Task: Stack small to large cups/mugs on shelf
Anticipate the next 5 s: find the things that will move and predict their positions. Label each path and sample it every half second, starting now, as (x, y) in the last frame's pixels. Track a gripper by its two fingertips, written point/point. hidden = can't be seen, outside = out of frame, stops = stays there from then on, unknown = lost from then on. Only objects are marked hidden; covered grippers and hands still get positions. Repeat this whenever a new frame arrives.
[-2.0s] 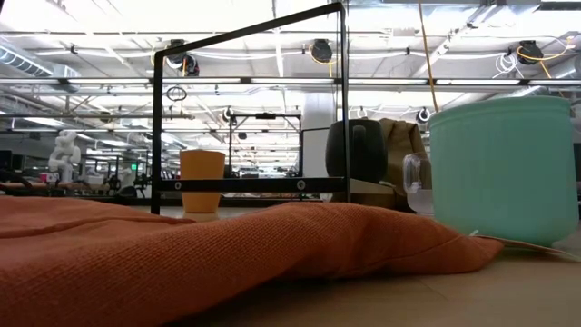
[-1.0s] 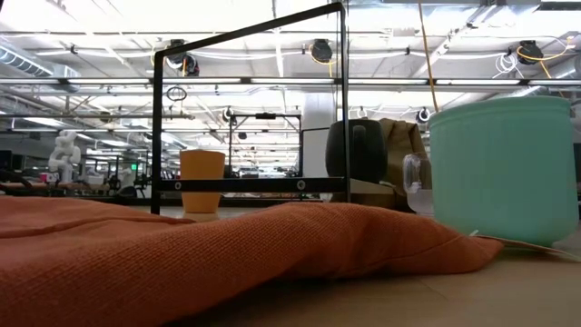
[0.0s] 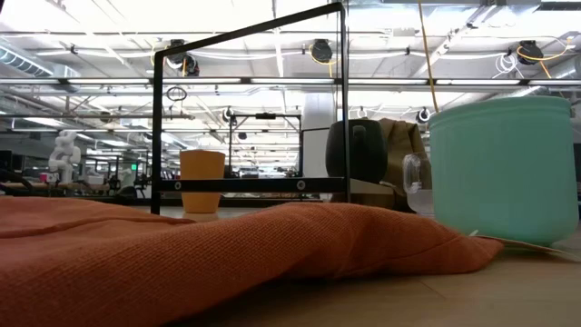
teal faceted translucent tumbler: hidden hidden hidden hidden hidden (260, 7) (292, 23) (311, 12) (304, 11) (281, 12) (253, 13)
robot's left gripper: outside outside outside outside outside (238, 6)/outside (267, 41)/(293, 35) (298, 22)/(323, 9) (286, 41)/(311, 32) (285, 22)/(308, 10) (235, 22)/(254, 12)

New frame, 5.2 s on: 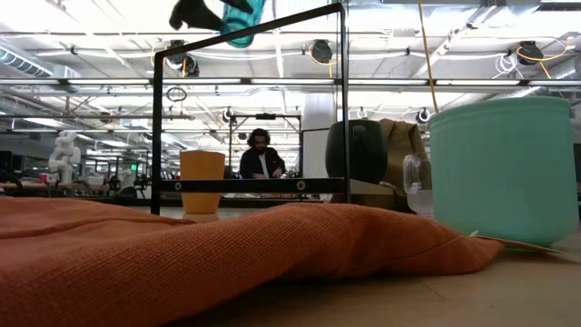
teal faceted translucent tumbler: (242, 14) (261, 41) (278, 73) (285, 91) (292, 110) (300, 127) (310, 136) stops
robot's left gripper: (234, 31)/(252, 14) (265, 67)/(275, 41) (272, 102)/(282, 84) (287, 130)/(294, 113) (286, 152)/(296, 138) (292, 149)/(303, 137) (302, 168)/(315, 157) (302, 171)/(316, 161) (301, 172)/(315, 161) (296, 182)/(314, 169) (298, 173)/(315, 159)

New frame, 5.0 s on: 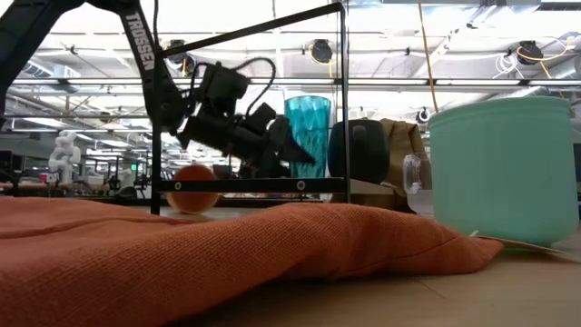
small orange cup: (193, 189) (186, 189) (189, 189) (199, 189) (211, 189) (220, 190) (227, 191) stops
robot's left gripper: (298, 173)/(315, 159) (290, 160)/(307, 149) (270, 156)/(288, 149) (225, 155)/(243, 148) (191, 151)/(208, 154) (217, 154)/(239, 149) (217, 182)/(235, 184) (208, 161)/(222, 156) (186, 137)/(200, 130) (184, 163)/(198, 154) (195, 162)/(209, 151)

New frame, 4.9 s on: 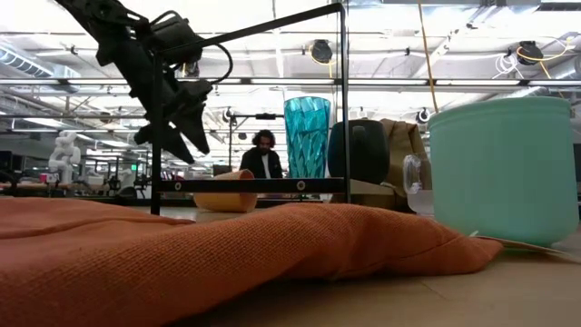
small orange cup: (226, 191) (226, 192) (226, 192) (223, 192) (221, 191) (221, 191) (223, 191) (223, 191) (216, 179) (188, 138) (146, 134)
robot's left gripper: (195, 163)/(209, 152) (197, 158)/(207, 148) (203, 156)/(219, 147) (220, 142)/(233, 130) (193, 155)/(205, 141) (197, 169)/(209, 153) (198, 184)/(211, 168) (206, 183)/(210, 179) (207, 163)/(208, 162) (181, 108)/(181, 107) (138, 111)/(138, 110)

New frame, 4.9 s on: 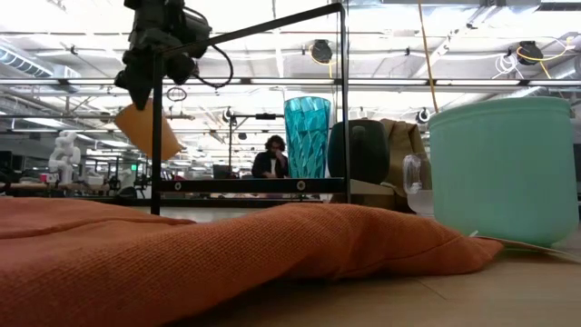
small orange cup: (148, 131) (143, 151) (142, 166) (139, 169) (139, 172) (139, 174) (143, 177) (146, 180) stops
robot's left gripper: (140, 110)/(140, 110) (135, 128)/(135, 128) (134, 144)/(134, 144) (133, 146)/(133, 146) (133, 146)/(134, 145) (138, 147)/(140, 145) (142, 148)/(144, 146) (139, 151)/(146, 145) (157, 124)/(163, 115) outside outside

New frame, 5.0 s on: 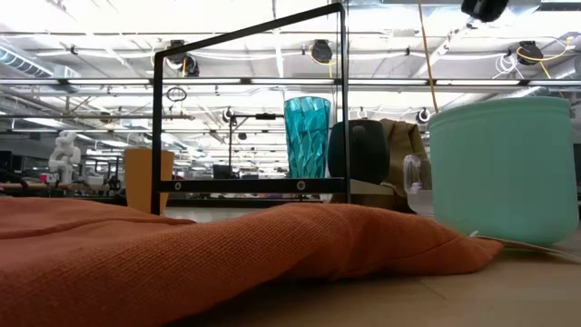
robot's right gripper: outside outside outside/(436, 5) (462, 13)/(466, 52) (481, 64)/(487, 91) (493, 103)/(497, 123) (497, 106)/(500, 125) (532, 112)/(515, 130) (525, 137)/(499, 148) (532, 137)/(502, 149) (530, 149)/(500, 159)

